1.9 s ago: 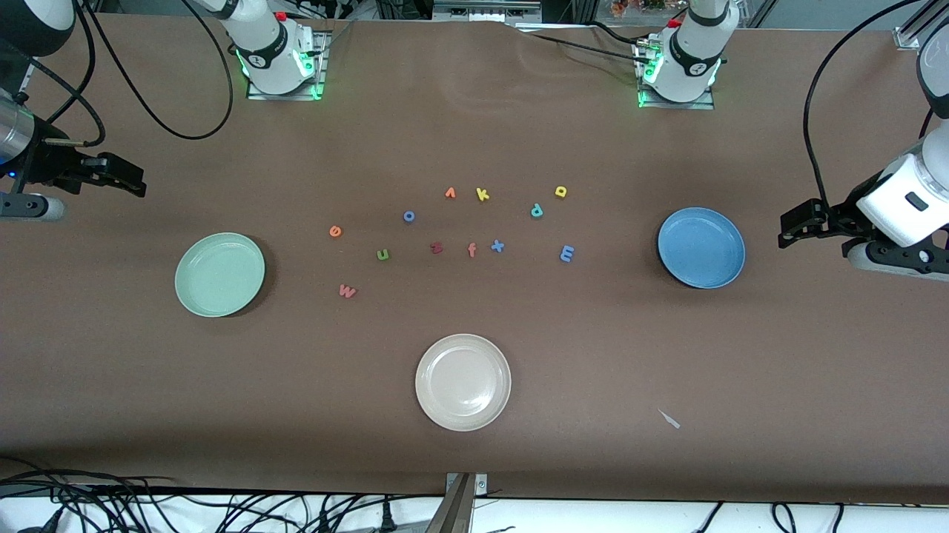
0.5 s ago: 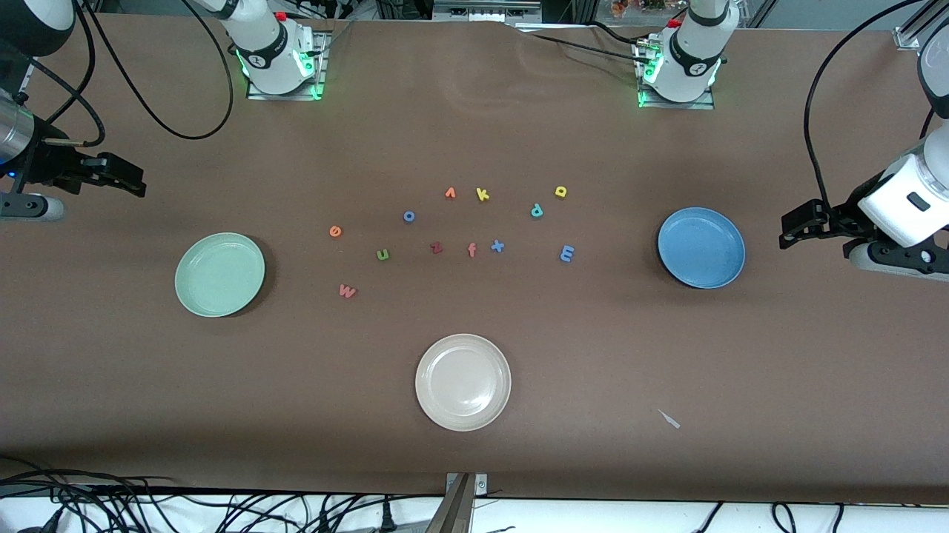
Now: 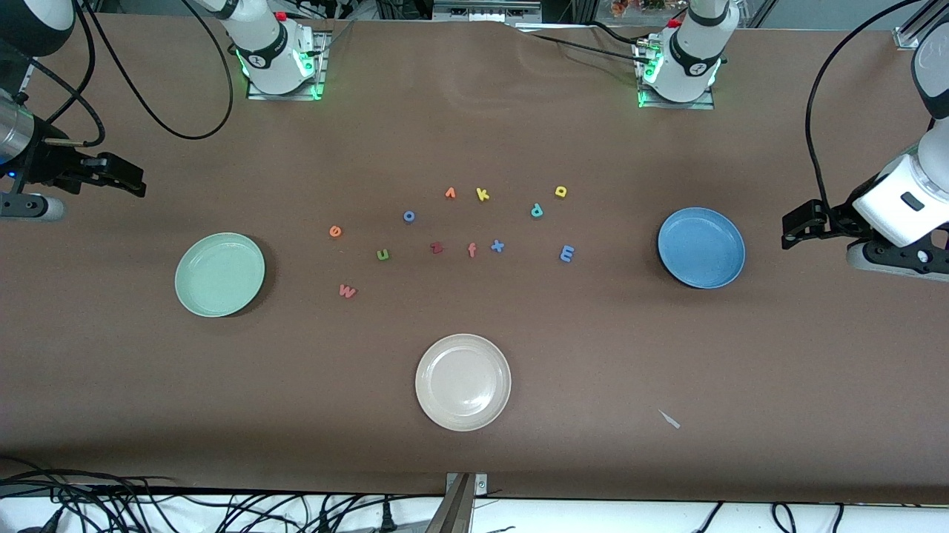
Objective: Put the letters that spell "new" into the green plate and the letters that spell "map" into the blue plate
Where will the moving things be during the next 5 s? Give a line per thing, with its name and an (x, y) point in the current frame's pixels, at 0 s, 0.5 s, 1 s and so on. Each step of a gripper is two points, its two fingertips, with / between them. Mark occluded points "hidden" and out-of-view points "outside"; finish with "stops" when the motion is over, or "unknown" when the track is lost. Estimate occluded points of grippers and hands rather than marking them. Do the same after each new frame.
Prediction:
robot's left gripper: (785, 243)/(846, 252) (783, 243)/(844, 252) (779, 242)/(840, 252) (778, 242)/(839, 251) (755, 242)/(814, 254) (744, 244)/(801, 257) (717, 237)/(773, 251) (729, 239)/(784, 252) (741, 241)/(796, 254) (740, 240)/(796, 253) (733, 241)/(787, 255)

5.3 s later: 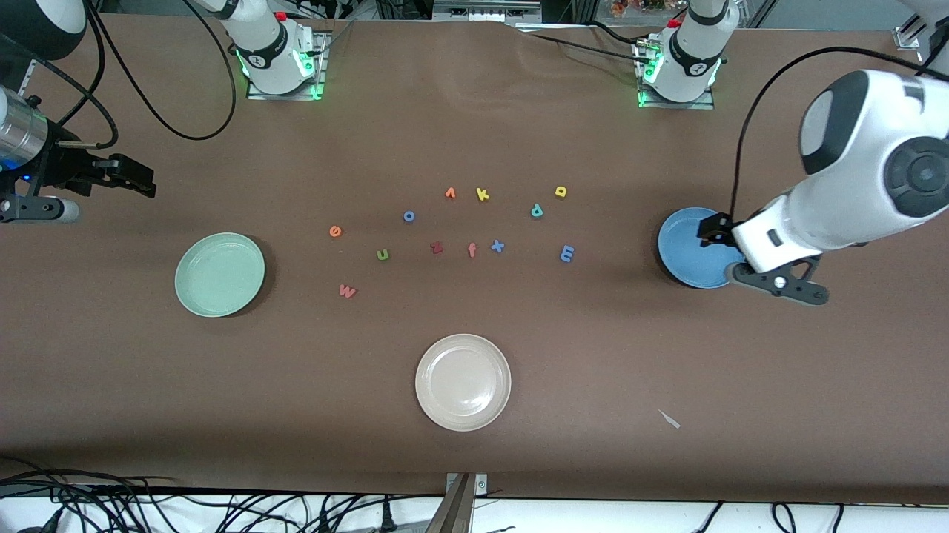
robot's left gripper: (702, 241)/(753, 257) (630, 236)/(676, 250) (574, 247)/(616, 255) (554, 246)/(592, 252) (547, 254)/(583, 259) (549, 253)/(579, 257) (554, 253)/(575, 255) (557, 252)/(568, 254) (561, 251)/(572, 253) (616, 244)/(628, 246) (679, 252)/(691, 256)
robot's right gripper: (93, 191)/(151, 192) (107, 191)/(163, 192) (144, 201)/(197, 200) (228, 213)/(274, 220) (289, 213)/(328, 223) (303, 210)/(339, 221) (313, 217)/(347, 227) (315, 218)/(348, 228) (317, 222)/(347, 231) (319, 226)/(347, 235) (323, 228)/(345, 234)

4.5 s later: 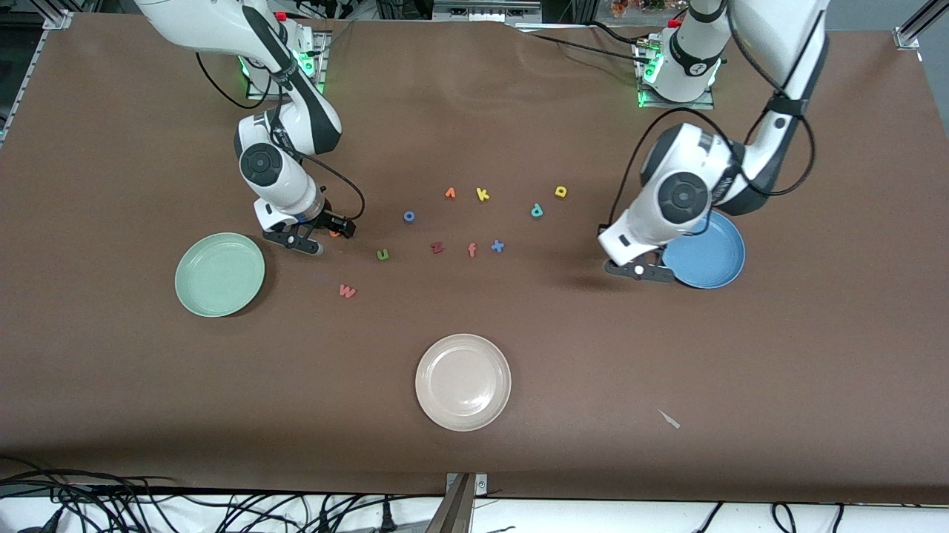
orange letter e: (335, 231) (335, 231) (335, 231) (335, 231) (334, 235) hidden hidden (234, 264) hidden hidden hidden
robot's left gripper: (615, 244)/(627, 246) (678, 252)/(690, 256) (684, 250)/(700, 256) (657, 247)/(694, 259) (593, 225)/(632, 231) (566, 202)/(603, 206) (554, 190)/(590, 194) (545, 187)/(576, 190) stops
robot's right gripper: (319, 226)/(347, 235) (323, 228)/(345, 234) (326, 230)/(343, 235) (329, 231)/(340, 234) (330, 234)/(341, 237) (300, 236)/(311, 240) (249, 245)/(261, 247) (219, 257)/(236, 260) (225, 259)/(263, 269) (263, 259)/(300, 272) (287, 265)/(325, 273)

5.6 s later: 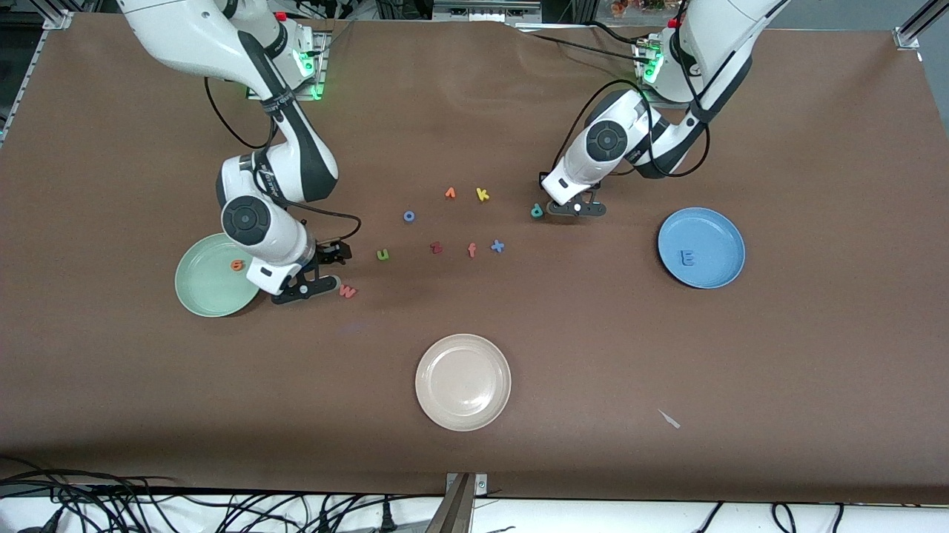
salmon-red letter w: (347, 292) (347, 292) hidden hidden hidden hidden (325, 287) (304, 284) hidden hidden hidden
robot's left gripper: (549, 190)/(569, 191) (550, 194)/(565, 195) (550, 194)/(564, 195) (546, 190)/(560, 191) (548, 191)/(559, 191) (549, 196)/(560, 197) (584, 218)/(596, 218) (654, 239)/(666, 241) (696, 242)/(708, 245) (683, 241)/(716, 249) (610, 230)/(651, 233)
robot's right gripper: (303, 272)/(341, 261) (313, 290)/(348, 269) (327, 298)/(359, 274) (331, 301)/(357, 278) (337, 298)/(353, 283) (341, 296)/(350, 288) (328, 293)/(338, 286) (284, 281)/(296, 277) (230, 269)/(243, 268) (215, 268)/(248, 266) (265, 267)/(305, 271)

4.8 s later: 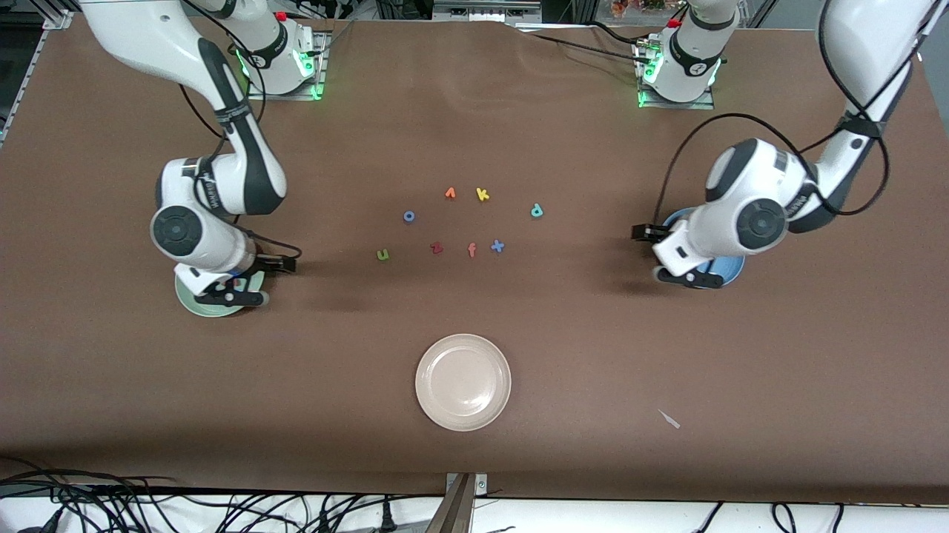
robot's left gripper: (638, 236)/(677, 241) (545, 220)/(584, 217) (527, 219)/(561, 208) (525, 221)/(556, 202) (519, 219)/(550, 203) (519, 215)/(544, 202) (519, 211)/(535, 203) (519, 211)/(535, 203) (521, 212)/(537, 204) stops
robot's right gripper: (246, 268)/(286, 269) (306, 263)/(345, 269) (346, 261)/(383, 264) (366, 257)/(403, 254) (365, 255)/(398, 247) (368, 256)/(393, 251) (371, 259)/(392, 254) (377, 259)/(387, 256) (336, 260)/(347, 259) (263, 245)/(275, 246) (231, 250)/(244, 253)

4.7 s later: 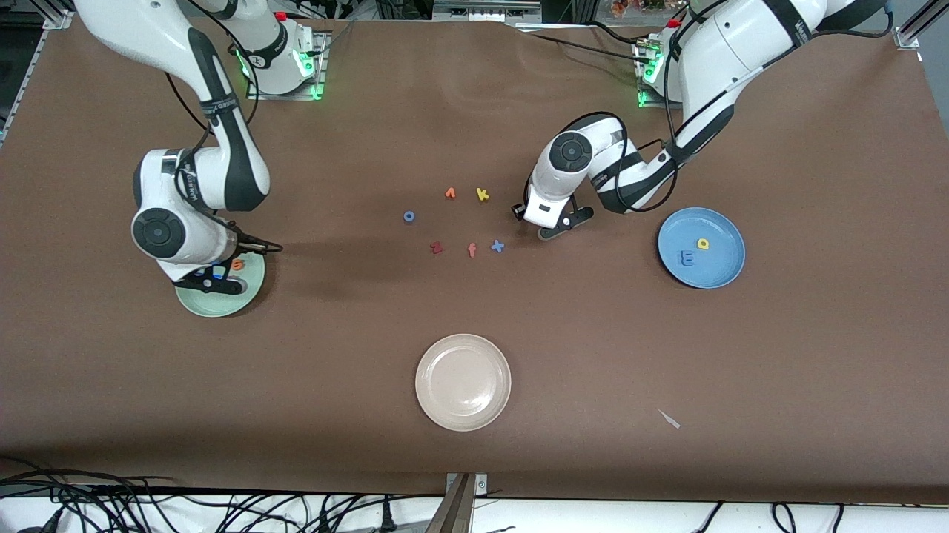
robot's left gripper: (525, 216)/(542, 208) (528, 215)/(539, 210) (529, 216)/(539, 212) (560, 245)/(571, 240) (638, 263)/(651, 259) (685, 265)/(697, 263) (678, 260)/(700, 258) (692, 279)/(737, 276) (741, 289)/(793, 290) (783, 287)/(839, 293) (800, 286)/(854, 290)
robot's right gripper: (242, 245)/(253, 247) (223, 252)/(245, 256) (210, 252)/(252, 259) (218, 243)/(261, 248) (221, 227)/(267, 229) (192, 188)/(243, 188) (120, 151)/(176, 153) (95, 158)/(151, 162) (104, 164)/(159, 168) (99, 171)/(155, 175) (94, 171)/(150, 176)

